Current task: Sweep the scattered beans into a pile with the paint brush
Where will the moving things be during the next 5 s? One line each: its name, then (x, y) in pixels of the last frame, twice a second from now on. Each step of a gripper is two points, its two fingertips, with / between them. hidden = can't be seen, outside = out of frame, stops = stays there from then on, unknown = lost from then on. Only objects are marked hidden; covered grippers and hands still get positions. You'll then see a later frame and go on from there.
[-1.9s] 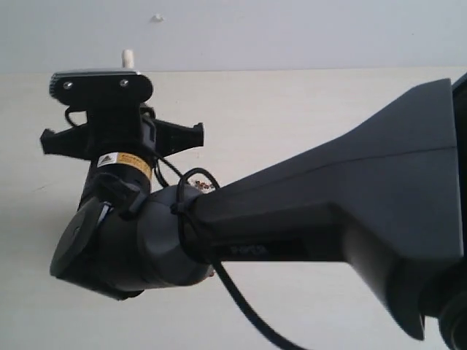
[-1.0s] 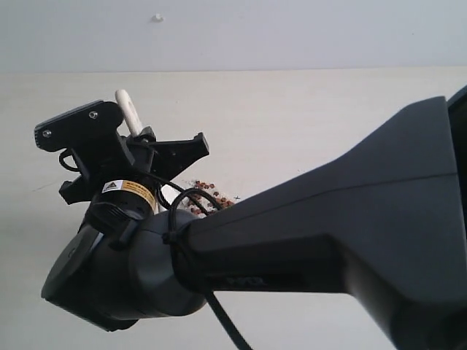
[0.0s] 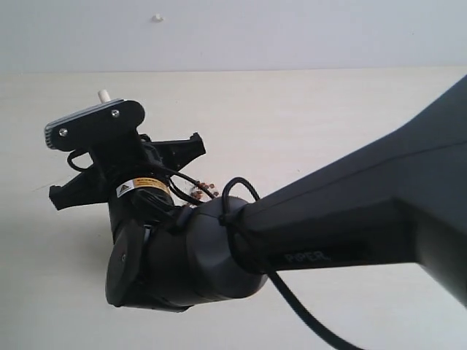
wide white paint brush: (142, 201) (161, 191) (177, 158) (160, 193) (178, 211) (196, 230) (201, 191) (187, 155) (147, 159) (150, 179) (180, 180)
brown beans and white grains: (209, 225) (210, 225) (210, 225) (210, 224) (210, 223) (210, 222) (211, 212) stops
robot's right gripper: (118, 138)/(127, 135) (142, 124)/(150, 121) (116, 68)/(127, 61) (101, 123)/(110, 116) (150, 193)/(156, 188) (149, 179)/(154, 173) (167, 136)/(172, 132) (151, 105)/(157, 101) (116, 80)/(124, 78) (124, 117)/(133, 115) (185, 114)/(193, 114)

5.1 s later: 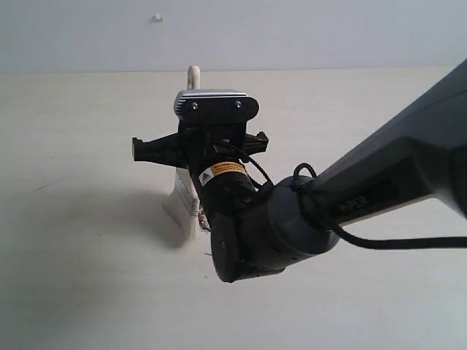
wide white paint brush: (187, 179) (216, 119) (222, 105) (180, 132) (182, 155) (193, 152) (209, 135) (260, 129) (286, 160) (255, 186) (230, 182)
robot's right gripper: (184, 110)/(192, 109) (171, 35)/(181, 31) (157, 74)/(162, 67) (118, 88)/(120, 79) (144, 142)/(144, 134) (149, 154)/(149, 147) (148, 80)/(150, 73) (221, 65)/(227, 60) (266, 100)/(274, 97) (233, 133)/(240, 130) (211, 130)/(219, 127)

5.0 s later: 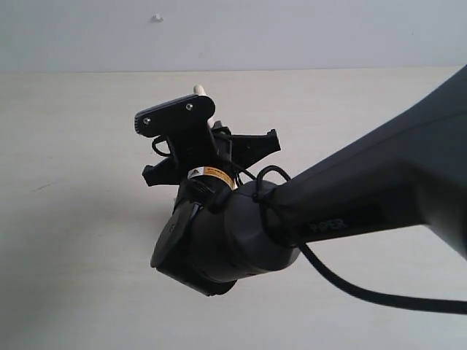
wide white paint brush: (230, 182) (228, 164) (292, 175) (316, 157) (299, 154) (254, 160) (265, 142) (276, 124) (327, 135) (321, 190) (312, 244)
robot's right gripper: (211, 130)/(219, 127) (223, 107)/(232, 106) (250, 121)/(257, 115) (298, 132)/(306, 127) (254, 74)/(262, 70) (221, 111)/(228, 107) (201, 113)/(208, 110) (246, 68)/(254, 66) (286, 73)/(294, 70) (293, 123)/(300, 125) (284, 185)/(290, 187)

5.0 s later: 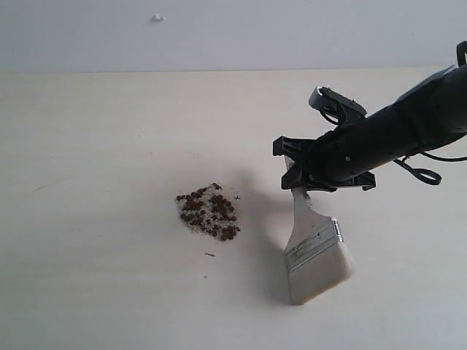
wide white paint brush: (312, 244) (308, 245) (304, 246) stops
robot's right gripper: (284, 185)/(290, 187) (277, 189)/(282, 192) (271, 191)/(278, 195) (297, 158)/(321, 164) outside outside outside outside outside outside outside

